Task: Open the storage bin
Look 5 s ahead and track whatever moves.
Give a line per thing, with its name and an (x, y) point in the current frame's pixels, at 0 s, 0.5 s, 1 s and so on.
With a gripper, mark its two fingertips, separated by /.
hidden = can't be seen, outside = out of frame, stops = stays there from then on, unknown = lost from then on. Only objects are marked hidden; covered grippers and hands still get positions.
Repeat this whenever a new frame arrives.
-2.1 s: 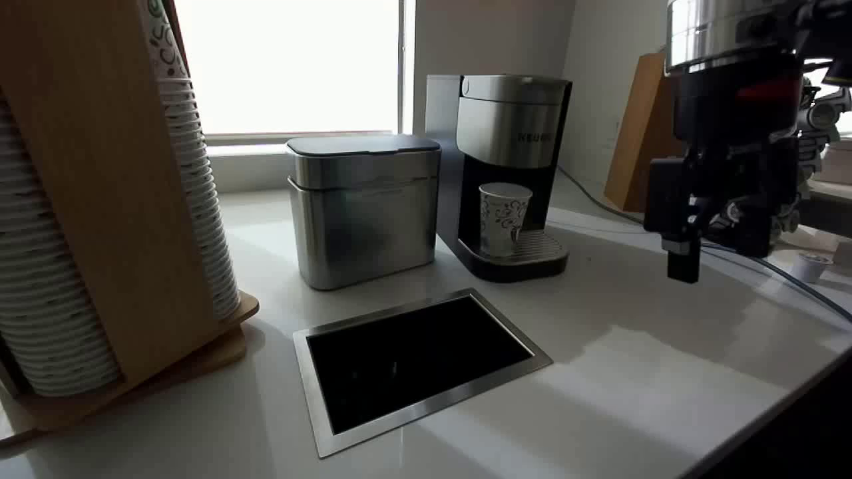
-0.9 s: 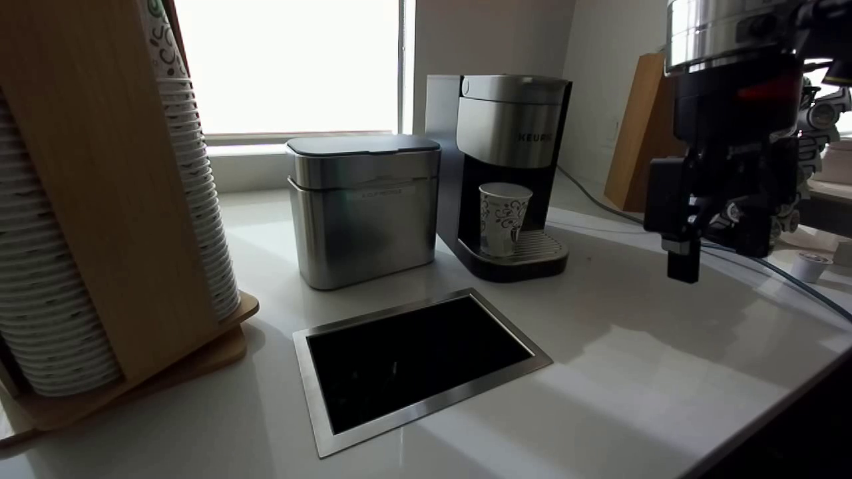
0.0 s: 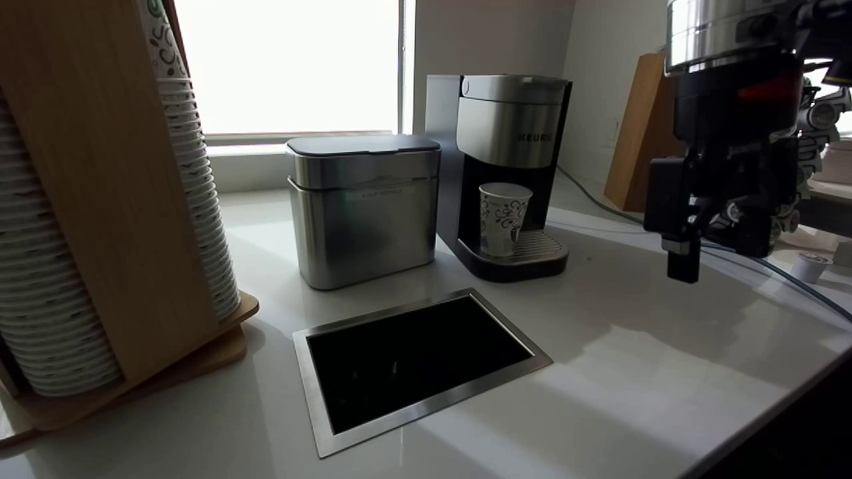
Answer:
gripper: (748, 255)/(686, 279) (735, 225)/(653, 238) (656, 137)/(562, 133) (626, 132)/(531, 126) (526, 153)/(452, 138) (489, 158)/(421, 143) (443, 164)/(392, 134) (414, 173)/(373, 127) (419, 177)/(378, 128) (419, 122)/(388, 68) (421, 129)/(387, 76)

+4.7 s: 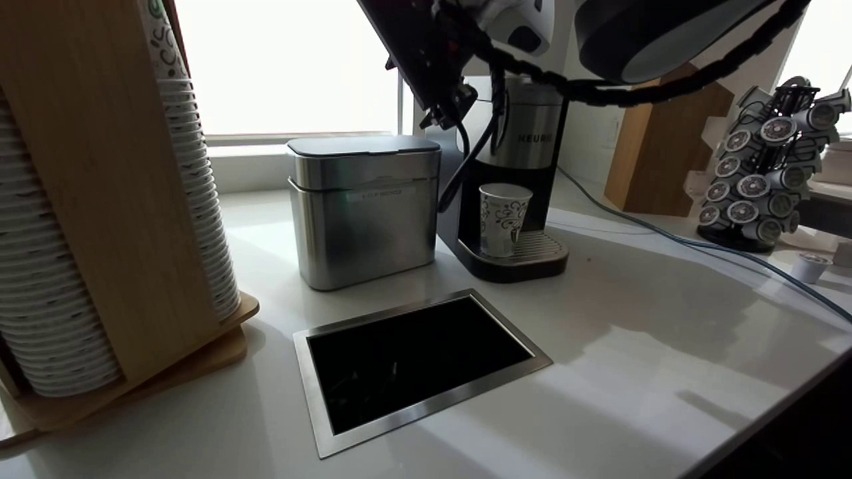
stainless steel bin with hinged lid: (363, 210) (363, 210) (363, 210) (363, 210) (363, 210) (363, 210) (363, 210) (359, 209) (359, 204) (357, 193) (355, 181)
gripper: (424, 121)/(391, 68) (422, 130)/(389, 79) (391, 137)/(364, 86) (378, 156)/(356, 106) (384, 167)/(363, 118) (398, 186)/(376, 138) (408, 169)/(383, 123) (400, 153)/(375, 107) (387, 136)/(362, 88) (402, 116)/(378, 68) (412, 97)/(391, 51)

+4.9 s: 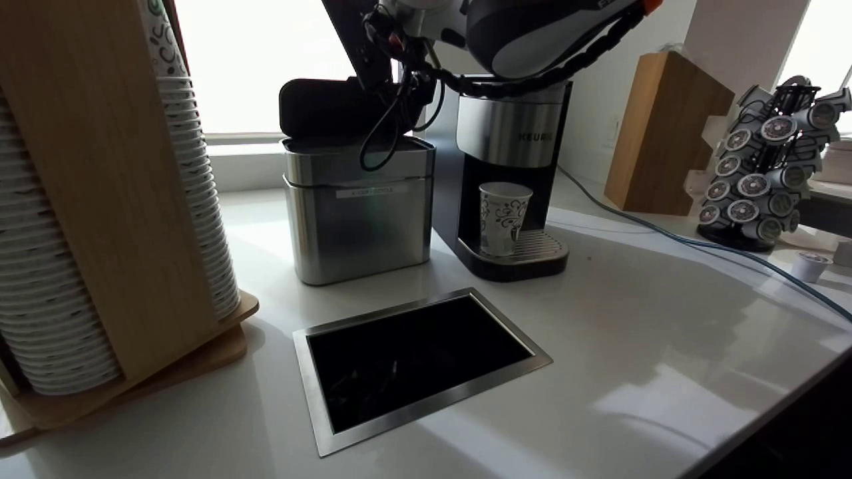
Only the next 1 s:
gripper: (412, 99)/(390, 53) (409, 84)/(387, 39) (397, 80)/(375, 36)

